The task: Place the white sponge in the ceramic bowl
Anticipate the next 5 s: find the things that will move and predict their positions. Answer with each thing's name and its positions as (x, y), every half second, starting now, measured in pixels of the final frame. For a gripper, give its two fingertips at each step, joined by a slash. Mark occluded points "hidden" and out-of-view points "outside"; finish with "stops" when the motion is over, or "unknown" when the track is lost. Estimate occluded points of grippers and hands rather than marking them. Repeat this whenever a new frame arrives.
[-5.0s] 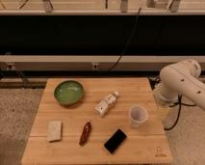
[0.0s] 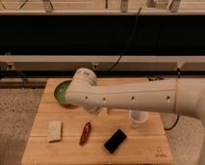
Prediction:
robot's right gripper: (106, 123)/(87, 108) (98, 124)/(78, 112) (93, 126)/(72, 116) (85, 128)/(63, 121) (79, 133)/(57, 127) (75, 134)/(54, 130) (73, 137)/(53, 133) (73, 140)/(52, 137) (74, 142)/(54, 138) (71, 136)/(49, 133) (70, 135)/(47, 133)

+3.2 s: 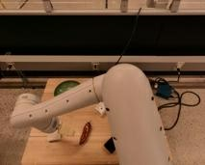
white sponge: (55, 131) (55, 131) (55, 131) (55, 131) (55, 131) (56, 132) (57, 132) (57, 130) (61, 123) (65, 115) (66, 110)
robot's right gripper: (73, 138)/(52, 134) (73, 141)/(53, 137) (73, 140)/(52, 136) (70, 135)/(48, 132) (70, 135)/(47, 134) (68, 134)/(47, 134) (63, 135)/(52, 135) (55, 134)/(54, 134) (63, 128)/(62, 128) (66, 121)/(65, 120) (68, 114)/(67, 113)

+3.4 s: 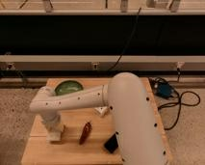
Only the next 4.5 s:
white sponge: (56, 131) (60, 124) (64, 117) (66, 111) (68, 103) (70, 98) (71, 91) (72, 89) stops
robot's right gripper: (56, 134)/(55, 134) (62, 130)/(61, 130) (65, 123)/(63, 123) (67, 115)/(66, 115) (69, 108)/(68, 108) (71, 101)/(70, 101) (73, 96)/(72, 96) (77, 95)/(69, 93) (83, 94)/(64, 90) (83, 93)/(64, 89)

